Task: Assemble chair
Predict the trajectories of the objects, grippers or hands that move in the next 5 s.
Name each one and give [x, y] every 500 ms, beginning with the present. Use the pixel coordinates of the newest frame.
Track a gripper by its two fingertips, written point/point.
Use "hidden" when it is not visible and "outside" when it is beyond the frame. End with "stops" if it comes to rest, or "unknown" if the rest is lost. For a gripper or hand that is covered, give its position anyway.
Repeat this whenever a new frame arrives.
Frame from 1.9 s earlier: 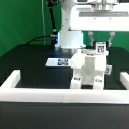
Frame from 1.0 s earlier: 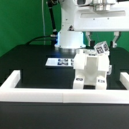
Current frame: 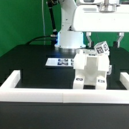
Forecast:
white cube nut with markers: [102, 48] [102, 48] [102, 48] [102, 48] [103, 48] [103, 48] [103, 48] [104, 48] stops
gripper: [93, 47]/[114, 47] [94, 47]/[111, 47] [98, 47]/[107, 47] [99, 47]/[106, 47] [98, 47]/[107, 47] [98, 47]/[107, 47] [99, 47]/[108, 47] [100, 47]/[108, 47] [97, 46]/[116, 47] [96, 47]/[118, 47] [96, 47]/[116, 47]

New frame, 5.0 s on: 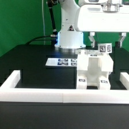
gripper: [96, 47]/[116, 47] [100, 47]/[113, 47] [102, 47]/[111, 47] [102, 47]/[111, 47] [101, 47]/[110, 47] [101, 48]/[108, 48] [99, 48]/[111, 48] [98, 48]/[119, 48] [98, 48]/[119, 48] [96, 48]/[116, 47] [99, 48]/[113, 48]

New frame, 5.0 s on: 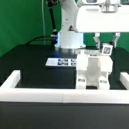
white chair assembly: [94, 70] [94, 70] [95, 70] [96, 70] [97, 70] [97, 70] [97, 70] [97, 70] [97, 70] stops
gripper: [99, 48]/[113, 48] [101, 48]/[111, 48] [102, 48]/[111, 48] [103, 48]/[111, 48] [104, 48]/[111, 48] [100, 48]/[119, 48] [99, 48]/[121, 48] [98, 48]/[119, 48] [102, 48]/[115, 48] [104, 48]/[113, 48] [104, 48]/[113, 48]

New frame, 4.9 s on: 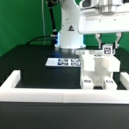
white cube nut with markers: [108, 50] [110, 50] [111, 51] [111, 51] [112, 51] [112, 51] [112, 51] [112, 51] [112, 51] [113, 51] [113, 51]
white chair assembly: [98, 70] [99, 70] [100, 70] [100, 70] [100, 70] [100, 70] [100, 70] [100, 70] [101, 70] [101, 70] [102, 70]
gripper: [104, 48]/[113, 48] [106, 48]/[113, 48] [107, 48]/[113, 48] [106, 48]/[118, 48] [104, 48]/[124, 47] [103, 48]/[124, 48] [107, 48]/[117, 48] [107, 48]/[117, 48] [108, 48]/[117, 48] [109, 48]/[117, 48] [110, 48]/[116, 48]

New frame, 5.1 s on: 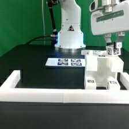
gripper: [111, 48]/[116, 48] [108, 47]/[123, 47] [106, 48]/[127, 47] [105, 48]/[127, 47] [101, 46]/[122, 46] [104, 47]/[126, 47] [104, 48]/[126, 47] [106, 48]/[124, 48] [110, 48]/[120, 48] stops

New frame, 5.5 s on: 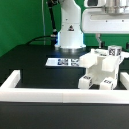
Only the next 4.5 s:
gripper: [104, 48]/[125, 48] [103, 48]/[124, 48] [107, 49]/[123, 47] [111, 49]/[117, 48] [109, 49]/[118, 48] [109, 48]/[119, 49] [109, 48]/[119, 49] [110, 48]/[119, 49] [111, 48]/[120, 50] [108, 47]/[127, 50]

